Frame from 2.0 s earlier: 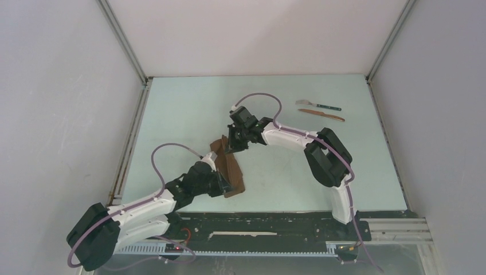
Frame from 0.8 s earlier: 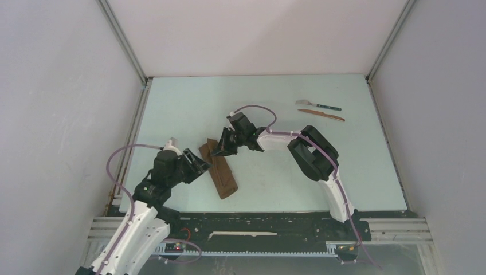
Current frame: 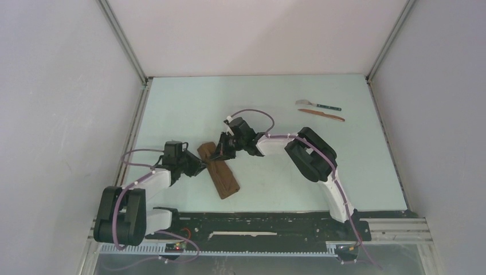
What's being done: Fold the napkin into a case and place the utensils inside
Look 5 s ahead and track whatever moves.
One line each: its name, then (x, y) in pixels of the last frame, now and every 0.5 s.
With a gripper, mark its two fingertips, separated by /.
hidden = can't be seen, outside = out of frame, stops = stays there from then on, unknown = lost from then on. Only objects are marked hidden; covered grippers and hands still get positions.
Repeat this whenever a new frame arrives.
robot's left gripper: (205, 166)/(206, 164) (198, 162)/(205, 153) (197, 154)/(205, 147) (202, 154)/(204, 152) (202, 151)/(202, 151) (200, 152)/(200, 152) (200, 151)/(200, 151) (191, 152)/(197, 148) (198, 159)/(199, 159) (198, 157)/(202, 155) (199, 155)/(201, 154)
robot's right gripper: (210, 160)/(210, 160) (210, 163)/(210, 163) (210, 163)/(210, 163) (210, 163)/(210, 163) (208, 159)/(212, 158) (202, 151)/(207, 149) (200, 157)/(205, 155) (202, 156)/(202, 156) stops

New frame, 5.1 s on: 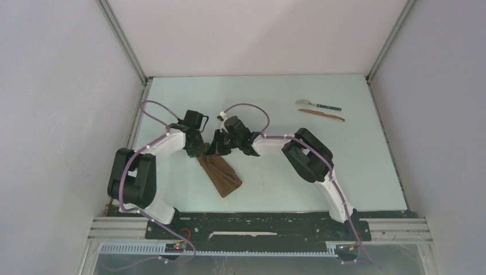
robot's left gripper: (199, 155)/(202, 153) (201, 154)/(201, 154) (200, 154)/(200, 154) (198, 154)/(198, 154) (196, 154)/(196, 154) (193, 156)/(193, 156) (194, 156)/(194, 156) (193, 156)/(193, 156) stops
robot's right gripper: (206, 155)/(206, 155) (206, 155)/(206, 155) (202, 158)/(202, 158) (203, 161)/(203, 161) (200, 160)/(203, 160) (199, 161)/(202, 161) (197, 157)/(200, 157) (193, 158)/(195, 158) (196, 159)/(200, 160) (192, 152)/(194, 152) (190, 159)/(190, 159)

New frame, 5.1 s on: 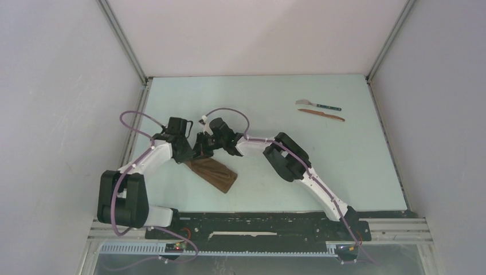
robot's left gripper: (189, 159)/(189, 159) (180, 160)/(186, 157) (179, 173)/(181, 170) (179, 171)/(183, 166) (184, 163)/(189, 160) (186, 164)/(188, 163) (187, 161)/(187, 161) (189, 160)/(189, 160) (185, 165)/(185, 165) (190, 155)/(190, 155) (177, 165)/(181, 160)

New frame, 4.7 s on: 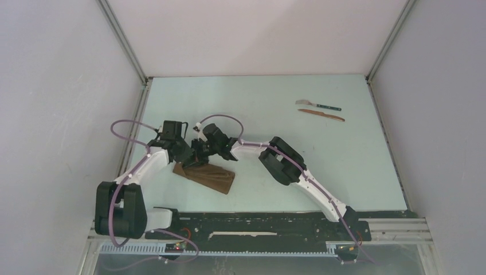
robot's left gripper: (190, 155)/(190, 155) (173, 175)/(175, 172) (178, 171)/(179, 170) (184, 166)/(184, 166) (185, 165)/(185, 165) (185, 165)/(185, 165) (185, 165)/(185, 165) (182, 165)/(185, 162) (186, 172)/(187, 171) (202, 182)/(202, 182) (204, 179)/(204, 179)
robot's right gripper: (184, 168)/(184, 168) (184, 168)/(186, 168) (191, 168)/(192, 168) (210, 165)/(216, 155) (211, 178)/(214, 165) (213, 180)/(214, 166) (212, 179)/(213, 166) (213, 178)/(214, 165) (214, 177)/(215, 169) (216, 175)/(216, 175) (213, 177)/(213, 177)

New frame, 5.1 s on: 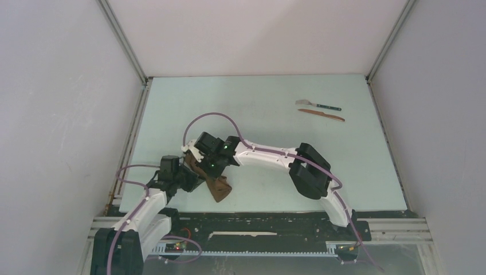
robot's left gripper: (204, 179)/(204, 179) (202, 180)/(202, 180) (190, 165)/(190, 165) (198, 161)/(198, 161) (198, 163)/(198, 163) (196, 163)/(198, 161) (197, 163)/(198, 161) (196, 163)/(199, 159) (201, 168)/(201, 168) (203, 165)/(203, 165) (202, 165)/(204, 163)
robot's right gripper: (211, 177)/(211, 177) (209, 183)/(209, 183) (211, 182)/(211, 182) (210, 182)/(212, 181) (209, 178)/(219, 172) (204, 175)/(212, 174) (203, 180)/(211, 178) (203, 185)/(208, 184) (206, 185)/(211, 184) (206, 198)/(212, 192) (210, 197)/(218, 185)

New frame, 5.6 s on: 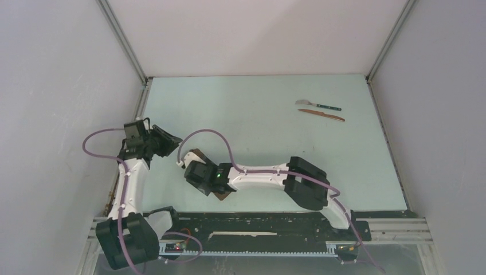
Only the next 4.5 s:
brown cloth napkin: (211, 175) (209, 173) (208, 173) (220, 177) (235, 174) (241, 171) (242, 170) (242, 171) (242, 169) (247, 164)
robot's left gripper: (178, 144)/(181, 140) (175, 150)/(178, 146) (174, 151)/(177, 147) (177, 149)/(180, 145) (195, 150)/(200, 145) (226, 155)/(229, 153) (229, 154)/(231, 152) (228, 151)/(234, 147) (219, 176)/(225, 172) (230, 168)/(234, 165)
robot's right gripper: (206, 185)/(214, 174) (207, 186)/(214, 177) (210, 179)/(210, 179) (217, 179)/(217, 179) (241, 174)/(241, 174) (249, 162)/(257, 161) (245, 186)/(252, 186) (246, 176)/(254, 176) (253, 171)/(262, 169) (261, 176)/(270, 176)

